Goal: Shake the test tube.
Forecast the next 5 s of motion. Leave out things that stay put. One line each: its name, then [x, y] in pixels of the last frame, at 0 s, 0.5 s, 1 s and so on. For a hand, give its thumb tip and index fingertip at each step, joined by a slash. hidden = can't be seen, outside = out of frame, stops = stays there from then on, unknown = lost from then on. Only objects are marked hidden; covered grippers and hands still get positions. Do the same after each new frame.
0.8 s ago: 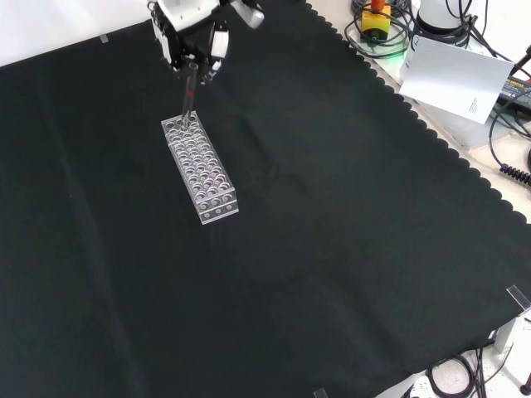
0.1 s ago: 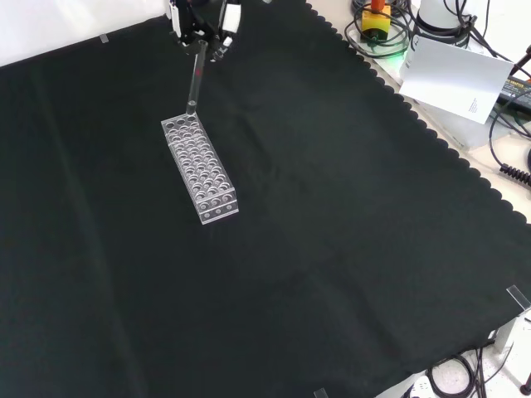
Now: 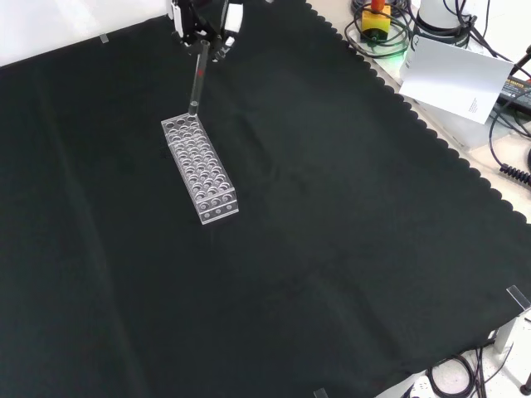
clear test tube with red mark: [199, 78] [226, 100] [232, 104] [215, 80] [199, 57] [188, 44] [199, 70] [209, 91] [212, 97] [192, 71] [180, 50]
black and white robot hand: [215, 59]/[202, 45] [242, 77]/[229, 63] [250, 80]/[236, 66] [232, 60]/[219, 46] [214, 40]/[201, 25] [203, 29]/[190, 14] [214, 52]/[201, 37] [225, 70]/[212, 55] [228, 76]/[215, 61] [208, 55]/[195, 39] [194, 36]/[182, 20]

